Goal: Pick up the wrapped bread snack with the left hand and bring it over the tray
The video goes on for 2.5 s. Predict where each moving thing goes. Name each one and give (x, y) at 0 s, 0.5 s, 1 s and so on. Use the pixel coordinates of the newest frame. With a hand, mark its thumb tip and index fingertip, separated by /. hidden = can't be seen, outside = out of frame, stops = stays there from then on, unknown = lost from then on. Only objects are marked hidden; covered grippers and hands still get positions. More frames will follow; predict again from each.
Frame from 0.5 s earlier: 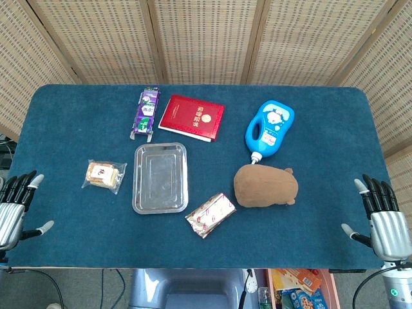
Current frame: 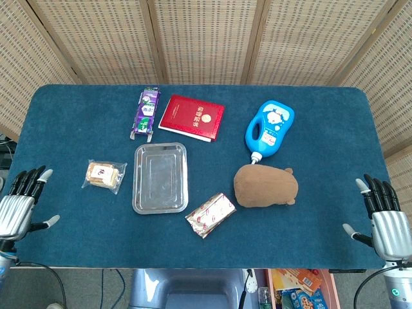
wrapped bread snack: (104, 176) (104, 176) (104, 176) (107, 166) (144, 166) (156, 174)
left robot hand: (59, 216)/(51, 170) (91, 192)/(99, 152) (106, 187)/(116, 164) (107, 175)/(114, 150) (141, 175)/(150, 148) (151, 182)/(162, 152)
right robot hand: (344, 225)/(357, 180) (348, 223)/(361, 177) (350, 220)/(364, 175) (351, 221)/(366, 175) (353, 220)/(369, 174) (353, 220)/(370, 174)

